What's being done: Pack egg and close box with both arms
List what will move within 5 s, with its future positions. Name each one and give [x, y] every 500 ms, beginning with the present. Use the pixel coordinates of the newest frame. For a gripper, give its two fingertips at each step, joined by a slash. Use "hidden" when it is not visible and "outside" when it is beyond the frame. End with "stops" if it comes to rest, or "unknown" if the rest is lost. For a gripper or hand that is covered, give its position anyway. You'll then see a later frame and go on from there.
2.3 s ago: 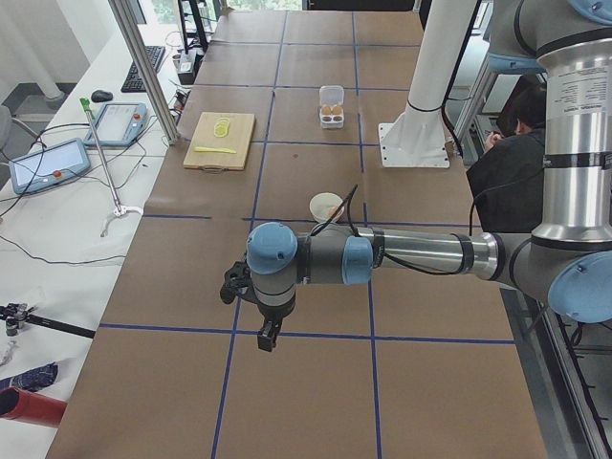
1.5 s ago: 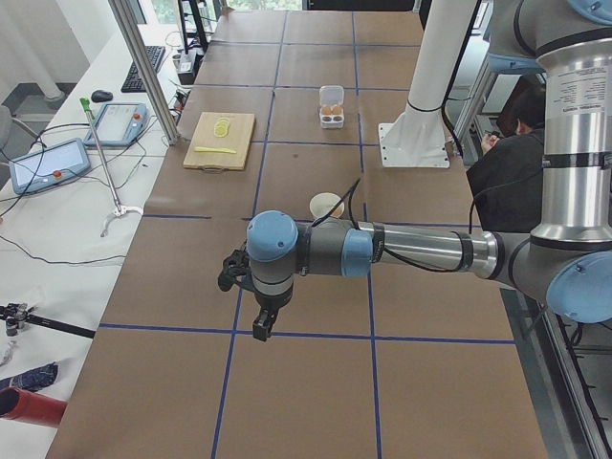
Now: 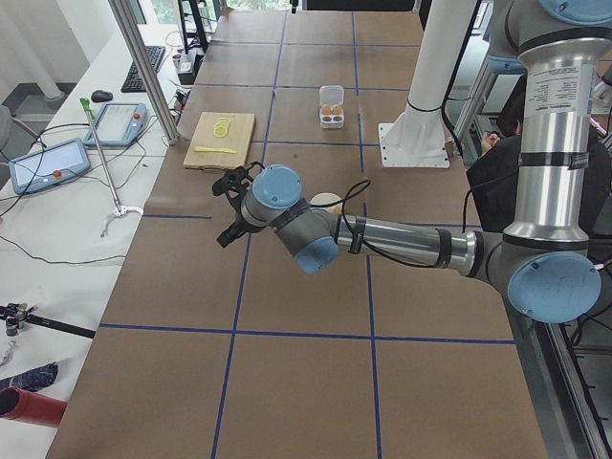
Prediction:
robot's left gripper: [227, 241]/[253, 222] [276, 213]/[291, 189] [307, 201]/[311, 177] [320, 210]/[323, 190] [328, 211]/[334, 194] [324, 211]/[334, 196] [321, 213]/[331, 199] [321, 217]/[332, 203] [322, 219]/[333, 205] stops

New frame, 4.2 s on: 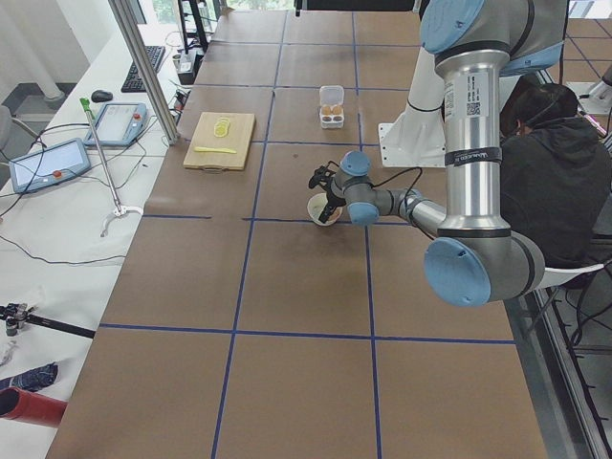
brown egg: [333, 214] [330, 216] [328, 217] [326, 211] [322, 185] [317, 150] [316, 123] [325, 117] [332, 114] stops
robot's left gripper: [322, 221]/[333, 206] [323, 223]/[334, 208] [324, 222]/[333, 210] [323, 217]/[332, 205] [314, 192]/[323, 180] [307, 150]/[312, 136] [313, 115]/[315, 100] [320, 107]/[321, 92] [325, 111]/[325, 96] stops

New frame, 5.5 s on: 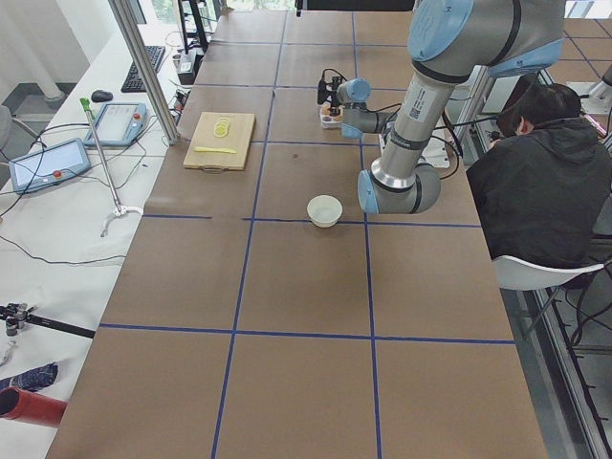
robot's left gripper: [329, 109]/[331, 87] [321, 112]/[325, 91] [279, 128]/[290, 111] [236, 185]/[256, 171] [198, 289]/[220, 263] [228, 344]/[244, 309] [229, 343]/[245, 307] [229, 342]/[245, 306] [231, 342]/[246, 307] [238, 347]/[252, 311] [257, 352]/[268, 315]
robot's right gripper: [299, 17]/[298, 8] [299, 17]/[298, 9] [299, 16]/[297, 9] [302, 27]/[302, 23] [310, 53]/[310, 53] [325, 77]/[325, 77] [336, 106]/[336, 106] [333, 103]/[333, 103] [318, 83]/[318, 83] [301, 49]/[301, 49] [297, 22]/[297, 19]

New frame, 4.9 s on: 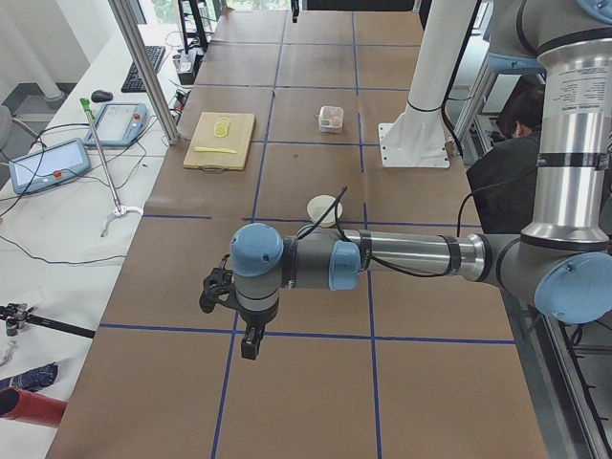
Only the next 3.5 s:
robot's left gripper: [254, 351]/[266, 314] [261, 349]/[272, 313] [262, 348]/[273, 312] [263, 347]/[274, 311] [261, 344]/[273, 308] stops
robot's right gripper: [296, 24]/[296, 22] [306, 17]/[305, 8] [307, 14]/[307, 4] [311, 11]/[312, 2] stops

